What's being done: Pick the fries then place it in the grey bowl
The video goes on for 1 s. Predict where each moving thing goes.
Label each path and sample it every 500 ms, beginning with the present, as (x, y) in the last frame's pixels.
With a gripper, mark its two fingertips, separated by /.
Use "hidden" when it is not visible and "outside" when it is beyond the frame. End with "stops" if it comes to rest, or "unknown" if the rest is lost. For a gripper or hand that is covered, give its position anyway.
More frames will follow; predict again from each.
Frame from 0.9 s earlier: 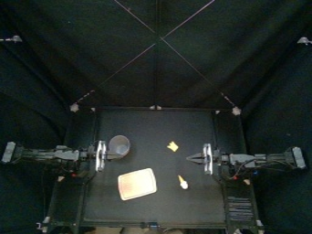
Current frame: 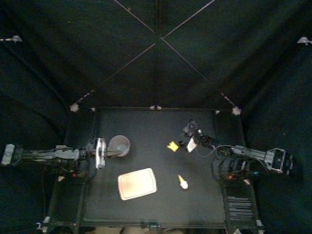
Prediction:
right gripper: (179, 142)/(178, 144) (177, 142)/(173, 148) (176, 143)/(170, 149)

